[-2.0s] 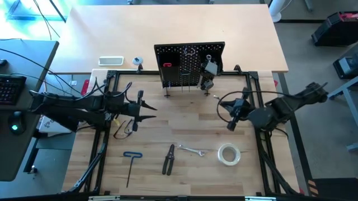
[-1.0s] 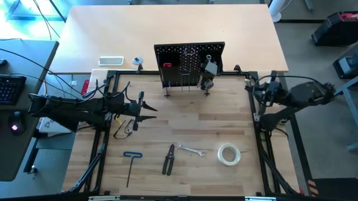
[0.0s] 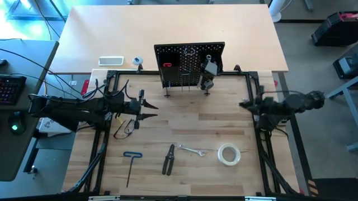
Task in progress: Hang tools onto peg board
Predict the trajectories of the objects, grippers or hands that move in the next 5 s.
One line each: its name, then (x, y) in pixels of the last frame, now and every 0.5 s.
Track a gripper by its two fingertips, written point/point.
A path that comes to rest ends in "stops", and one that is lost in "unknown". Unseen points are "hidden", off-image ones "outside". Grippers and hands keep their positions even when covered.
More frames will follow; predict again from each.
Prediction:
small silver wrench: (244, 103) (224, 112) (203, 111) (181, 108) (167, 102) (165, 103) (163, 109) (165, 111) stops
robot's left gripper: (159, 109)/(158, 114) (161, 104)/(161, 109) (159, 102)/(159, 107) (156, 96)/(156, 101) (156, 94)/(156, 98) (155, 94)/(155, 99) (157, 102)/(156, 107) (153, 110)/(152, 114) (166, 114)/(165, 121) (171, 116)/(170, 121) (171, 118)/(171, 118)
robot's right gripper: (239, 104)/(239, 104) (219, 114)/(219, 114) (199, 113)/(199, 113) (177, 112)/(177, 112) (164, 106)/(164, 106) (163, 106)/(163, 106) (161, 114)/(161, 114) stops

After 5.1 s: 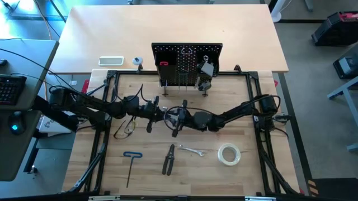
small silver wrench: (165, 112) (163, 102) (164, 97) (165, 94) (166, 91) (166, 88) (167, 85) stops
robot's left gripper: (171, 117)/(171, 117) (167, 107)/(167, 107) (168, 103)/(168, 104) (168, 98)/(168, 98) (168, 97)/(168, 97) (169, 94)/(169, 94) (169, 90)/(169, 90) (168, 88)/(168, 90) (167, 89)/(168, 93) (167, 95)/(168, 100) (166, 105)/(167, 110)
robot's right gripper: (162, 116)/(163, 113) (169, 121)/(172, 114) (173, 123)/(176, 116) (173, 123)/(177, 116) (173, 123)/(177, 116) (173, 123)/(177, 116) (173, 123)/(176, 116) (174, 124)/(177, 117) (182, 138)/(185, 132) (193, 156)/(195, 149) (196, 158)/(197, 152)

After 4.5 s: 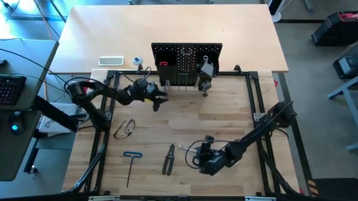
robot's left gripper: (167, 95)/(168, 100) (166, 105)/(167, 110) (170, 125)/(169, 131) (175, 135)/(173, 139) (178, 144)/(178, 146) (183, 148)/(182, 149) (183, 146)/(182, 148) (183, 146)/(182, 147) (183, 146)/(183, 147) (184, 144)/(184, 145) (181, 134)/(180, 137)
robot's right gripper: (193, 156)/(195, 149) (196, 158)/(197, 152) (199, 158)/(201, 152) (199, 158)/(201, 151) (199, 158)/(201, 151) (200, 158)/(202, 151) (200, 157)/(202, 151) (197, 154)/(199, 148) (196, 153)/(197, 149) (197, 153)/(198, 149) (194, 150)/(196, 147)

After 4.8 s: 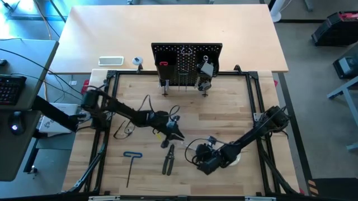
large silver wrench: (194, 150) (190, 141) (186, 133) (178, 119) (174, 113) (173, 111) (172, 110) (172, 109) (171, 108) (169, 108) (168, 111)
robot's left gripper: (184, 138)/(184, 140) (174, 123)/(172, 130) (166, 102)/(166, 109) (159, 100)/(160, 106) (164, 102)/(164, 107) (173, 103)/(173, 108) (176, 102)/(177, 106) (179, 106)/(179, 107) (177, 107)/(177, 107) (172, 105)/(172, 105) (170, 111)/(170, 111)
robot's right gripper: (196, 153)/(198, 149) (190, 146)/(192, 143) (188, 137)/(190, 134) (181, 123)/(184, 120) (177, 115)/(179, 112) (175, 112)/(178, 109) (175, 110)/(178, 107) (176, 109)/(179, 106) (178, 111)/(185, 104) (176, 115)/(183, 107) (175, 114)/(181, 107)

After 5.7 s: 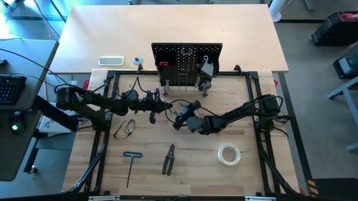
large silver wrench: (169, 108) (169, 107) (167, 104) (164, 99) (161, 94) (158, 94) (158, 89) (159, 86) stops
robot's left gripper: (173, 106)/(173, 106) (173, 103)/(173, 103) (173, 103)/(173, 103) (170, 98)/(170, 98) (166, 94)/(166, 94) (164, 93)/(164, 93) (163, 88)/(163, 88) (163, 85)/(163, 85) (163, 85)/(163, 86) (163, 82)/(164, 86) (159, 83)/(161, 91)
robot's right gripper: (173, 110)/(179, 104) (171, 106)/(176, 101) (174, 108)/(180, 102) (179, 115)/(184, 109) (181, 115)/(186, 110) (181, 115)/(186, 110) (180, 116)/(186, 110) (180, 116)/(185, 110) (179, 116)/(185, 110) (179, 116)/(185, 110) (180, 121)/(185, 115)

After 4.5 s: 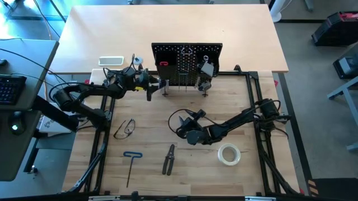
white tape roll: (229, 155) (229, 155) (229, 155) (229, 155) (229, 155) (229, 155) (229, 155) (229, 155) (228, 155) (222, 154) (214, 152)
robot's left gripper: (163, 82)/(164, 86) (159, 83)/(161, 91) (152, 86)/(153, 93) (153, 101)/(153, 108) (155, 112)/(154, 120) (154, 118)/(154, 125) (155, 118)/(154, 126) (155, 119)/(154, 127) (156, 121)/(154, 129) stops
robot's right gripper: (179, 116)/(185, 110) (180, 121)/(185, 115) (183, 128)/(187, 122) (188, 141)/(192, 134) (198, 142)/(202, 135) (211, 147)/(214, 140) (229, 154)/(233, 147) (236, 154)/(241, 149) (235, 154)/(242, 151) (225, 150)/(231, 147) (209, 140)/(212, 137)

